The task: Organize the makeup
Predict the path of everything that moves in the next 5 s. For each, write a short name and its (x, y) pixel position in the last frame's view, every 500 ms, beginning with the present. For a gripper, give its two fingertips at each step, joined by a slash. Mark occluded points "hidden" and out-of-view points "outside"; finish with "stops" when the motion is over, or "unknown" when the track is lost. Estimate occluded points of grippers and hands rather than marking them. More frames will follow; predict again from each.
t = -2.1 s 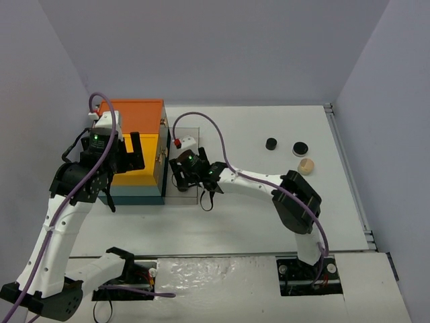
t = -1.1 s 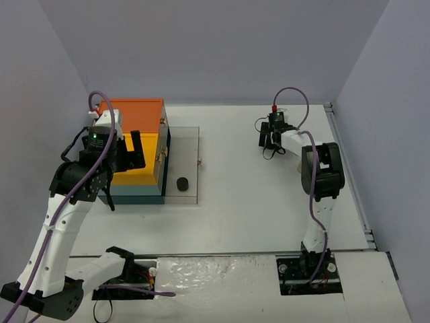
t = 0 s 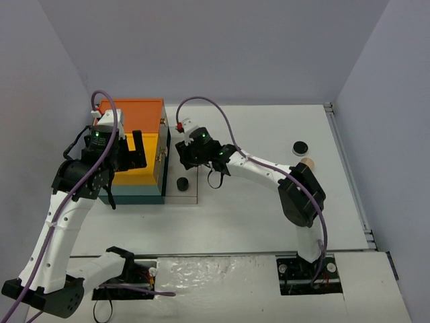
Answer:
round tan jar: (306, 166) (306, 166) (306, 166) (306, 166) (306, 166) (306, 166) (304, 166) hidden hidden (187, 150) (187, 151)
robot's left gripper: (110, 159)/(141, 156) (108, 160)/(139, 157) (107, 161)/(138, 158) (110, 161)/(140, 158) (113, 159)/(143, 157) (114, 160)/(144, 157) (114, 160)/(145, 157) (114, 161)/(144, 158) (107, 167)/(138, 165) stops
robot's right gripper: (184, 160)/(192, 154) (179, 169)/(186, 163) (176, 170)/(188, 161) (221, 142)/(244, 136) (299, 144)/(321, 153) (294, 161)/(314, 170) (296, 165)/(308, 170) (222, 147)/(234, 143) (183, 150)/(192, 143) (178, 153)/(193, 141) (203, 135)/(222, 125)

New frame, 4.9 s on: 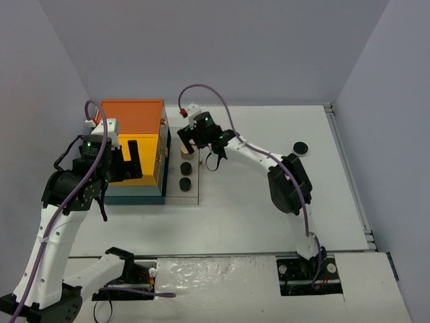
wide clear jar with black lid: (300, 149) (300, 149) (300, 149) (300, 148) (249, 149) (187, 166) (179, 174) (174, 176) (174, 177) (179, 180) (179, 182)
robot's right gripper: (189, 144)/(207, 133) (281, 131)/(304, 134) (289, 147)/(310, 153) (294, 146)/(306, 150) (239, 148)/(252, 146) (179, 166)/(190, 157) (173, 178)/(181, 168) (168, 181)/(175, 169) (166, 181)/(172, 169) (172, 182)/(179, 170) (174, 185)/(180, 173)

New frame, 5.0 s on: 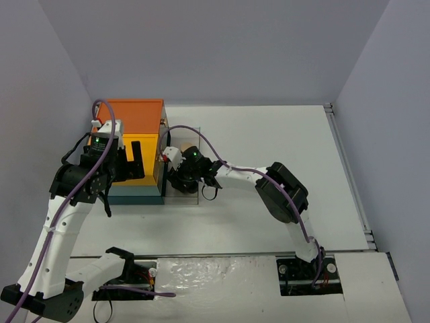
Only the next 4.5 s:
small black jar: (191, 186) (191, 186) (191, 186) (191, 186) (191, 186) (191, 186) (181, 186) hidden hidden hidden
wide clear jar with black lid: (179, 182) (177, 180) (177, 180) (177, 180) (178, 180) (178, 180) (170, 180) hidden hidden hidden
clear drawer with gold knob: (182, 166) (182, 166) (182, 166) (182, 166) (182, 166) (182, 166) (172, 166) (155, 166) (150, 166) (150, 166)
robot's left gripper: (109, 171)/(139, 168) (108, 171)/(139, 168) (108, 171)/(139, 168) (108, 171)/(139, 168) (114, 155)/(144, 153) (126, 147)/(154, 145) (131, 147)/(158, 145) (136, 143)/(163, 140) (140, 142)/(166, 140) (120, 140)/(150, 138)
robot's right gripper: (174, 185)/(180, 173) (171, 184)/(177, 172) (169, 185)/(178, 172) (172, 183)/(184, 165) (202, 153)/(223, 141) (215, 164)/(236, 158) (194, 165)/(214, 158) (168, 171)/(184, 161) (166, 172)/(182, 162) (216, 130)/(243, 122)

